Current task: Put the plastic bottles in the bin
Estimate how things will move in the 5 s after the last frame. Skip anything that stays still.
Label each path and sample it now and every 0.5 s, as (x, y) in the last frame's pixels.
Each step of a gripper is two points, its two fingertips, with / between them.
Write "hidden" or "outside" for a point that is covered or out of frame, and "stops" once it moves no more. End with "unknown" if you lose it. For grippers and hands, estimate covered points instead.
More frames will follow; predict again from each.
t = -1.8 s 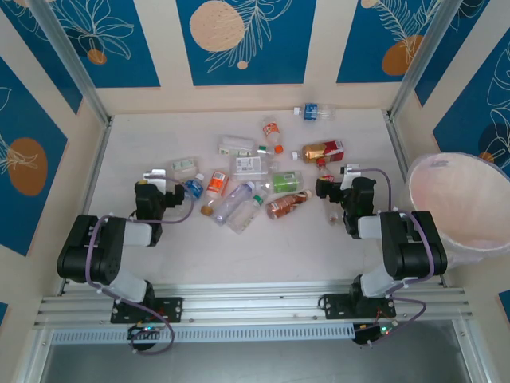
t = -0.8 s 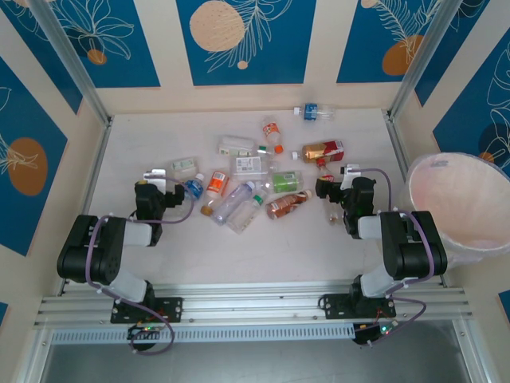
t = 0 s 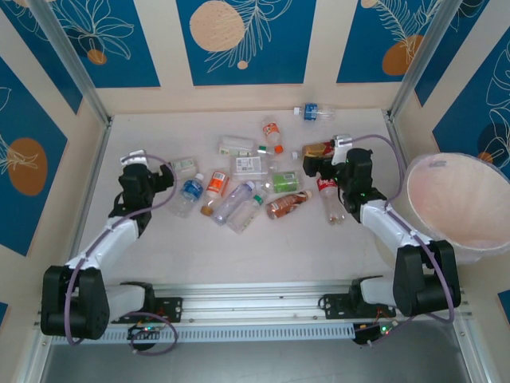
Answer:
clear bottle with blue label and white cap: (186, 196) (186, 196) (186, 196) (188, 194) (213, 178) (250, 170) (269, 170) (284, 169) hidden hidden hidden
robot's left gripper: (135, 174)/(163, 166) (157, 202)/(183, 192) (166, 201)/(193, 201) (175, 208)/(193, 210) (194, 187)/(211, 192) (248, 179)/(259, 187) (269, 186)/(276, 194) (268, 184)/(280, 196) (230, 173)/(254, 182) (223, 172)/(249, 179) (234, 165)/(259, 172)
robot's right gripper: (308, 156)/(335, 152) (305, 155)/(330, 162) (308, 157)/(333, 165) (307, 158)/(333, 166) (305, 159)/(329, 167) (276, 165)/(289, 166) (262, 169)/(275, 168) (269, 169)/(280, 168) (310, 143)/(328, 139) (395, 112)/(420, 115) (456, 178)/(476, 192)

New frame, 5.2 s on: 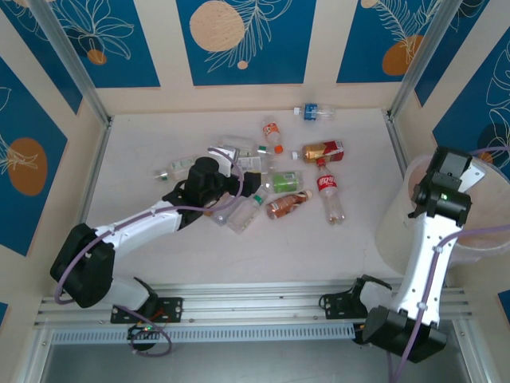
white bin with plastic liner: (448, 214) (441, 212) (430, 208) (426, 206) stops
robot's left gripper: (234, 166)/(258, 173) (233, 166)/(258, 174) (231, 167)/(256, 174) (228, 168)/(253, 175) (216, 170)/(242, 172) (191, 167)/(217, 162) (161, 183)/(187, 170) (153, 184)/(179, 175) (153, 162)/(179, 166) (159, 165)/(178, 180) (166, 177)/(175, 186)
robot's right gripper: (438, 190)/(456, 203) (413, 183)/(428, 196) (408, 170)/(423, 182) (401, 167)/(419, 182) (406, 161)/(433, 184) (390, 148)/(420, 164) (312, 149)/(339, 145) (296, 155)/(327, 148) (301, 156)/(333, 148) (302, 156)/(334, 147) (308, 156)/(341, 147)

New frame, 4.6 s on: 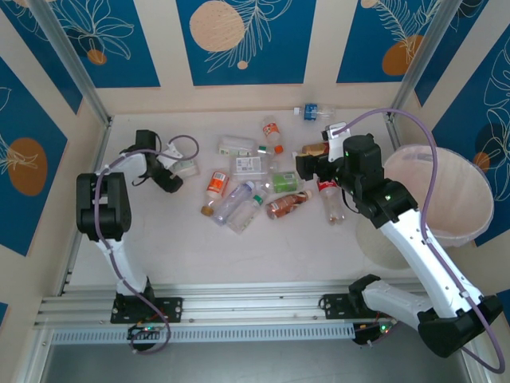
clear square bottle with pale label: (178, 170) (177, 163) (180, 157) (201, 154) (225, 153) (255, 156) (258, 153) (265, 161) (271, 169) (290, 168) (339, 152)
robot's left gripper: (159, 168)/(177, 184) (168, 178)/(175, 186) (167, 165)/(175, 170) (177, 153)/(186, 154) (228, 172)/(235, 176) (253, 174)/(261, 181) (251, 171)/(260, 178) (263, 177)/(270, 186) (262, 179)/(273, 192) (243, 167)/(266, 186) (221, 161)/(249, 172)
robot's right gripper: (302, 156)/(334, 147) (308, 156)/(341, 147) (308, 157)/(340, 149) (306, 158)/(337, 155) (295, 157)/(321, 162) (273, 157)/(294, 165) (265, 152)/(285, 160) (266, 147)/(283, 154) (274, 151)/(284, 154) (292, 148)/(304, 148) (335, 136)/(352, 133)

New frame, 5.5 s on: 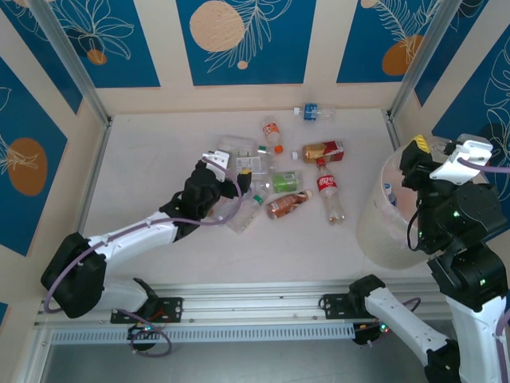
robot's left gripper: (216, 161)/(245, 169) (219, 160)/(247, 168) (219, 158)/(247, 166) (215, 161)/(243, 168) (209, 162)/(237, 167) (199, 164)/(227, 163) (195, 168)/(222, 165) (187, 172)/(213, 166) (184, 176)/(211, 169) (184, 178)/(210, 171) (186, 181)/(212, 174)
robot's right gripper: (421, 137)/(445, 142) (437, 149)/(458, 158) (421, 180)/(438, 188) (411, 189)/(429, 199) (408, 177)/(440, 195) (400, 151)/(434, 170) (331, 149)/(360, 149) (284, 172)/(314, 163) (297, 185)/(327, 185) (312, 187)/(335, 186) (292, 191)/(315, 194)

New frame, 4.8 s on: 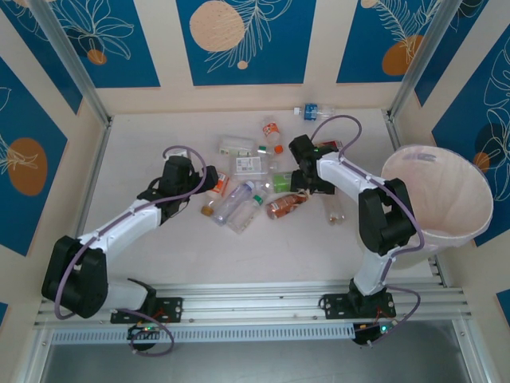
brown coffee bottle: (288, 204) (290, 209) (293, 211) (292, 207) (292, 182) (304, 162) (334, 149) (395, 139) hidden hidden hidden
robot's left gripper: (185, 179)/(211, 172) (186, 183)/(212, 176) (185, 184)/(211, 177) (186, 184)/(212, 177) (195, 179)/(219, 173) (201, 170)/(223, 166) (205, 171)/(227, 168) (206, 169)/(228, 165) (214, 167)/(234, 163) (218, 164)/(237, 159) (219, 163)/(238, 158)
robot's right gripper: (301, 188)/(325, 189) (287, 199)/(311, 204) (295, 209)/(309, 214) (287, 196)/(299, 199) (285, 169)/(297, 171) (290, 152)/(303, 149) (319, 136)/(335, 132) (389, 122)/(407, 123) (445, 145)/(462, 152) (454, 179)/(470, 185) (457, 181)/(481, 192)

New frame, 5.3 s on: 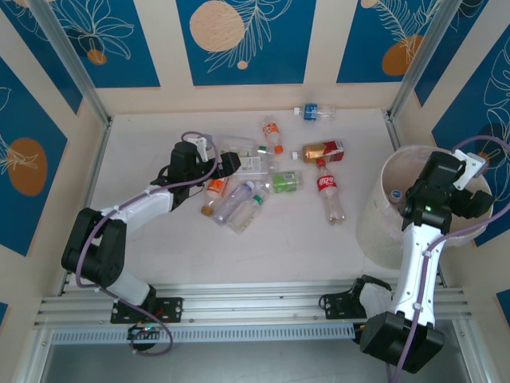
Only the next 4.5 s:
orange-label bottle with gold cap: (215, 191) (215, 191) (215, 191) (215, 191) (217, 191) (214, 188) (222, 173) (247, 164) (265, 167) (270, 170)
clear bottle with green cap: (245, 214) (245, 214) (245, 214) (246, 214) (253, 218) stops
robot's left gripper: (218, 164)/(238, 158) (216, 167)/(236, 161) (215, 176)/(236, 172) (201, 190)/(224, 187) (205, 200)/(223, 199) (206, 198)/(219, 198) (212, 180)/(225, 181) (247, 171)/(255, 175) (267, 173)/(273, 180) (271, 175)/(277, 183)
robot's right gripper: (458, 182)/(487, 197) (424, 164)/(459, 186) (347, 147)/(373, 153) (319, 151)/(346, 150) (319, 151)/(347, 149) (318, 152)/(346, 150) (315, 153)/(342, 152) (307, 151)/(331, 152) (273, 152)/(292, 154) (266, 146)/(285, 150)

